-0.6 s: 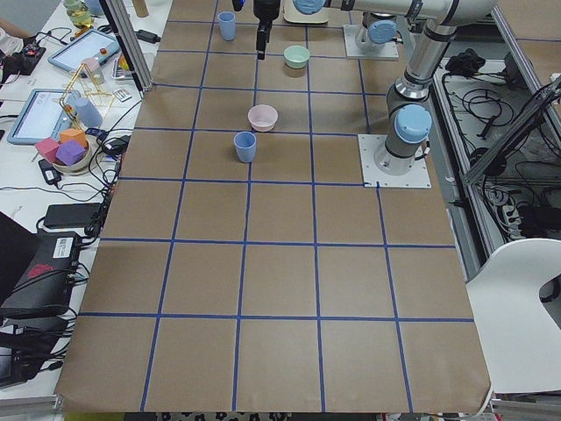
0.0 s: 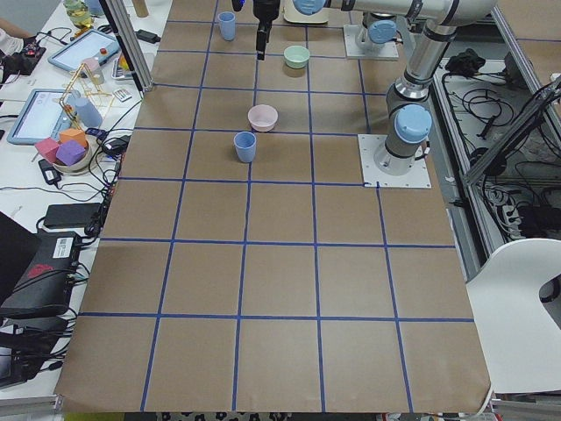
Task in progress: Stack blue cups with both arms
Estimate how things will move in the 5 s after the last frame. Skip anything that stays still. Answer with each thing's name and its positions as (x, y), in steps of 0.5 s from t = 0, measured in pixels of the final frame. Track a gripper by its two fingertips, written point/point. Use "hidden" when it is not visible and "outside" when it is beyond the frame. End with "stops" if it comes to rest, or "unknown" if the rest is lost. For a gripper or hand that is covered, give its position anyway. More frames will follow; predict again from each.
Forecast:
blue cup: (245, 146) (245, 146) (245, 146) (245, 146) (245, 146) (242, 144) (234, 139) (225, 132) (220, 98) (217, 83) (217, 80)
right gripper: (260, 60)/(261, 54) (260, 62)/(260, 56) (260, 63)/(260, 58) (253, 86)/(252, 81) (244, 119)/(242, 113) (236, 137)/(233, 131) (230, 131)/(228, 126) (224, 124)/(223, 119) (219, 90)/(219, 86) (218, 72)/(217, 67) (218, 64)/(216, 59)

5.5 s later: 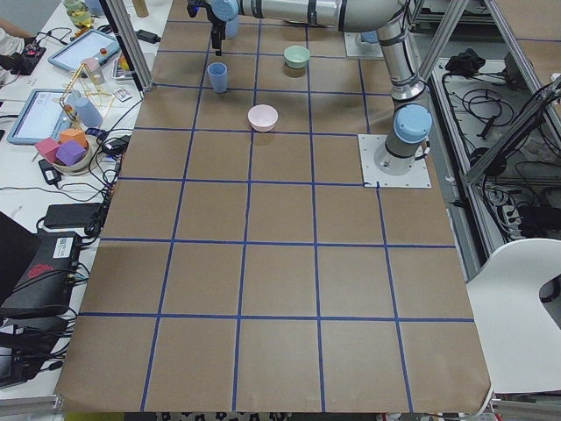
blue cup: (229, 24) (228, 28) (226, 32) (224, 40) (220, 50) (217, 57) (216, 59) (216, 62) stops
right gripper: (218, 55)/(216, 50) (233, 59)/(231, 54) (247, 64)/(247, 58) (251, 66)/(250, 60) stops
left gripper: (227, 16)/(225, 12) (227, 20)/(225, 16) (226, 24)/(225, 20) (224, 32)/(222, 28) (220, 41)/(218, 38) (217, 48)/(215, 45) (216, 49)/(215, 46) outside outside outside outside

